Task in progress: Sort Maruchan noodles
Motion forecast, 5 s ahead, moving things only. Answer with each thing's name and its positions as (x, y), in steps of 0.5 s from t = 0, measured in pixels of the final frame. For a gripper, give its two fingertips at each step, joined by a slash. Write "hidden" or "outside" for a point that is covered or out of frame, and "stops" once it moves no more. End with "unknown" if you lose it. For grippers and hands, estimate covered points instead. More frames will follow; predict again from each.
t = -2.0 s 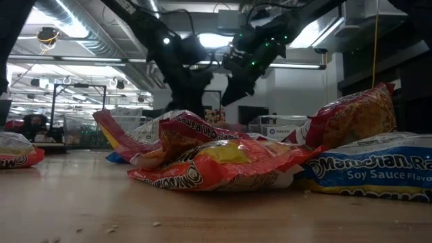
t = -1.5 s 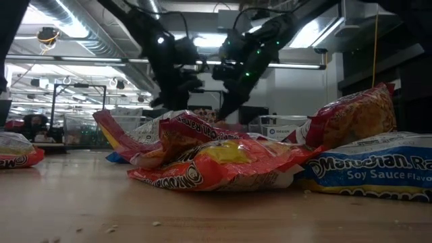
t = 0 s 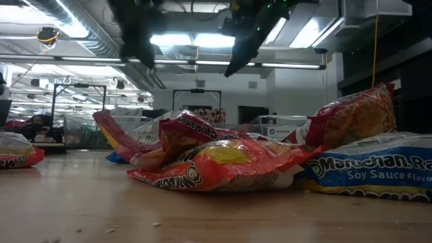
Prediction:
orange ramen packet: (12, 151) (12, 151) (12, 151) (12, 151) (12, 151) (19, 149) (53, 136) (88, 123) (154, 97) (210, 80) (225, 100)
robot's left gripper: (153, 68)/(153, 68) (69, 29)/(59, 12) (45, 117)/(25, 105) (48, 146)/(22, 138) (32, 170)/outside (19, 171)/(6, 172) (40, 155)/(40, 155) (127, 101)/(127, 101) (178, 60)/(178, 61) (218, 62)/(218, 62) (234, 90)/(234, 90)
robot's right gripper: (226, 75)/(226, 76) (225, 63)/(223, 68) (226, 62)/(222, 70) (227, 63)/(224, 71) (228, 63)/(225, 72) (233, 67)/(230, 76) (233, 65)/(230, 75) (231, 48)/(225, 63) (230, 29)/(224, 46) (248, 10)/(247, 25) (249, 12)/(248, 27)

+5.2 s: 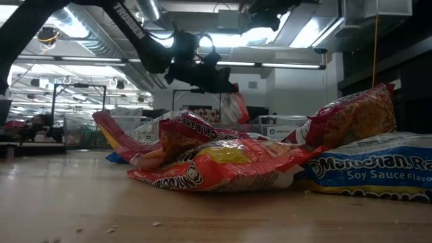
orange ramen packet: (231, 107) (231, 121) (222, 126) (220, 130) (218, 126) (218, 126) hidden hidden hidden hidden hidden
robot's left gripper: (238, 90)/(238, 90) (239, 105)/(239, 105) (222, 113)/(225, 113) (204, 130)/(206, 130) (207, 106)/(209, 106) (224, 102)/(227, 102) (216, 132)/(219, 132) (224, 103)/(227, 102) (186, 83)/(186, 77) (174, 113)/(171, 106) (165, 130)/(162, 124)
robot's right gripper: (249, 13)/(248, 27) (249, 14)/(249, 28) (253, 16)/(252, 30) (253, 16)/(252, 30) (253, 16)/(252, 30) (254, 19)/(253, 32) (255, 20)/(254, 34) (256, 22)/(255, 35) (259, 21)/(257, 35) (258, 19)/(255, 33) (254, 25)/(252, 39)

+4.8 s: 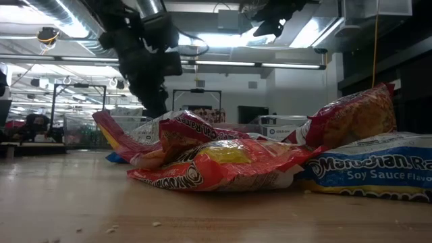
blue ramen packet: hidden hidden hidden hidden (182, 101) (156, 89) (141, 101) hidden hidden hidden hidden
robot's left gripper: (168, 124)/(164, 118) (170, 131)/(166, 125) (169, 141)/(168, 138) (179, 128)/(179, 128) (186, 86)/(186, 86) (157, 66)/(157, 66) (139, 85)/(139, 85) (136, 104)/(136, 104) (134, 117)/(134, 117) (134, 132)/(135, 132) (138, 130)/(146, 126)
robot's right gripper: (256, 21)/(254, 35) (253, 26)/(251, 40) (253, 26)/(251, 40) (253, 26)/(252, 40) (253, 26)/(252, 40) (249, 24)/(248, 38) stops

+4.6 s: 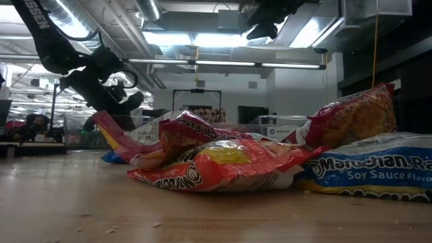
robot's left gripper: (134, 133)/(137, 132) (139, 127)/(147, 124) (144, 116)/(151, 115) (135, 142)/(135, 142) (147, 128)/(149, 128) (173, 73)/(175, 68) (131, 98)/(133, 93) (119, 133)/(119, 131) (121, 149)/(117, 149) (124, 161)/(120, 162) (124, 162)/(124, 162)

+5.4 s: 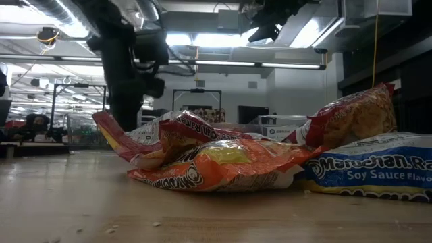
blue ramen packet: hidden (157, 117) (157, 81) (117, 87) (109, 97) (108, 115) (113, 113) (115, 114) (112, 120) (110, 126) (108, 128)
robot's left gripper: (134, 141)/(134, 141) (153, 91)/(153, 91) (154, 57)/(154, 57) (117, 64)/(117, 64) (110, 76)/(110, 76) (111, 97)/(111, 97) (115, 93)/(115, 93) (114, 94)/(114, 94) (109, 101)/(111, 100) (113, 103)/(121, 102) (116, 104)/(124, 103)
robot's right gripper: (251, 28)/(249, 40) (251, 29)/(249, 40) (251, 29)/(249, 40) (250, 28)/(248, 39) (248, 27)/(247, 38) (248, 27)/(247, 38) (248, 27)/(247, 38) (248, 27)/(247, 38) (249, 28)/(247, 38) (249, 28)/(247, 38) (226, 38)/(226, 49)

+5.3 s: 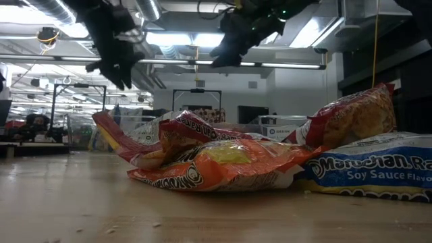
blue ramen packet: (107, 129) (107, 129) (107, 129) (107, 131) (106, 134) stops
robot's left gripper: (124, 90)/(130, 89) (130, 76)/(133, 75) (129, 101)/(130, 103) (122, 110)/(120, 114) (115, 121)/(113, 124) (105, 119)/(105, 119) (102, 114)/(102, 114) (118, 127)/(118, 128) (142, 112)/(143, 113) (143, 89)/(146, 88) (118, 103)/(122, 104)
robot's right gripper: (211, 56)/(211, 66) (188, 59)/(191, 66) (193, 64)/(195, 71) (195, 67)/(197, 74) (197, 71)/(199, 77) (198, 73)/(201, 80) (199, 73)/(201, 80) (199, 74)/(201, 80) (200, 75)/(202, 81) (206, 80)/(206, 86) (206, 80)/(206, 86)

